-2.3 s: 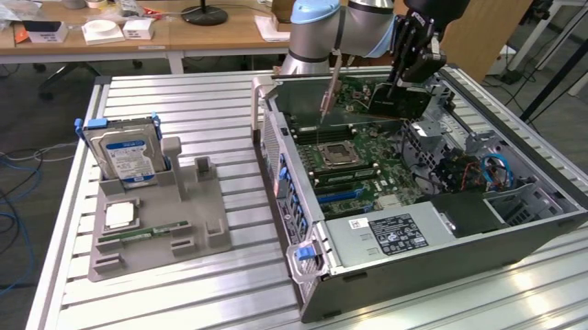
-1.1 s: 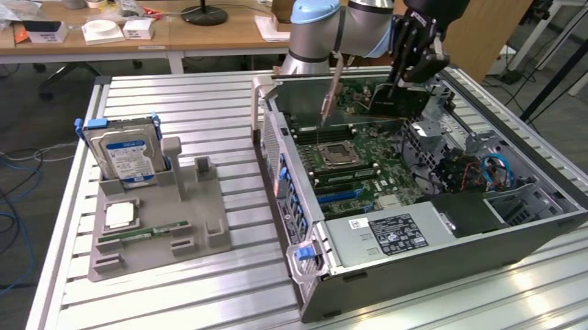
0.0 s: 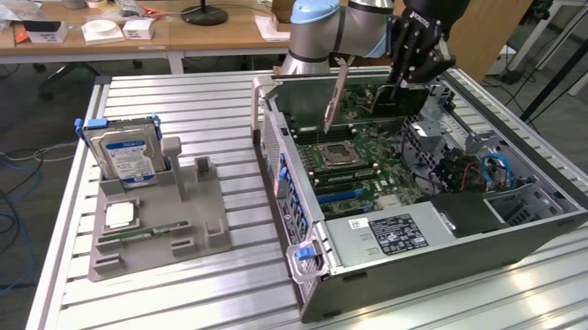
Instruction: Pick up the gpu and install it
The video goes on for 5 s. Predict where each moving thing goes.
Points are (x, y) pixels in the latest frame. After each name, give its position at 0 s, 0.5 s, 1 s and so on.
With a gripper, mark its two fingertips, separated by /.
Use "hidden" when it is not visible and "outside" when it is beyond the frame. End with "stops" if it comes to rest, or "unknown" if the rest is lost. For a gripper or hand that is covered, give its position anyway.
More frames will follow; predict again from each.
graphics card: (376, 100) (378, 102) (377, 106) (375, 110) (373, 114) (372, 117) (372, 119) (370, 123) (367, 126) (366, 130) (366, 134)
gripper: (390, 92)/(395, 98) (393, 92)/(398, 98) (392, 96)/(398, 102) (390, 101)/(395, 107) (388, 105)/(393, 111) (388, 107)/(392, 113) (387, 111)/(392, 117) (385, 114)/(389, 121) (382, 118)/(386, 124) (381, 122)/(385, 128) (381, 125)/(385, 131)

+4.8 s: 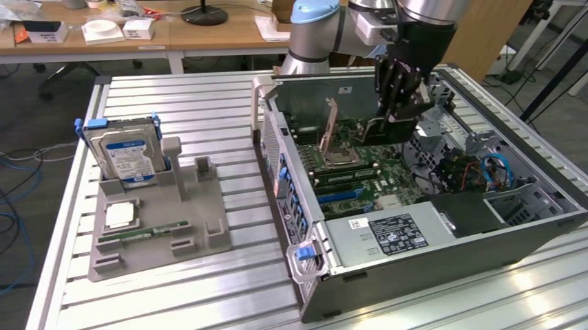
graphics card: (366, 132) (365, 136) (365, 140) (364, 144) (363, 148) (362, 152) (360, 155) (359, 157) (358, 158) (356, 159) (354, 161)
gripper: (381, 124)/(385, 130) (380, 127)/(384, 134) (380, 132)/(384, 138) (380, 135)/(385, 142) (380, 139)/(384, 146) (379, 143)/(383, 150) (376, 147)/(380, 154) (375, 149)/(379, 155) (375, 149)/(379, 156) (372, 151)/(376, 158) (369, 154)/(373, 161)

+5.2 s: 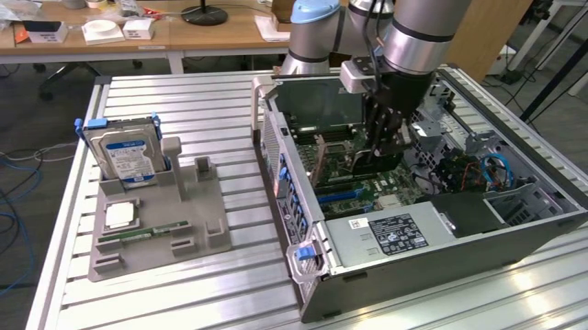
graphics card: (353, 162) (350, 165) (348, 166) (346, 167) (344, 168) (342, 169) stops
gripper: (368, 155)/(372, 162) (365, 158)/(369, 164) (363, 159)/(367, 166) (361, 160)/(365, 167) (358, 161)/(362, 167) (355, 162)/(358, 169) stops

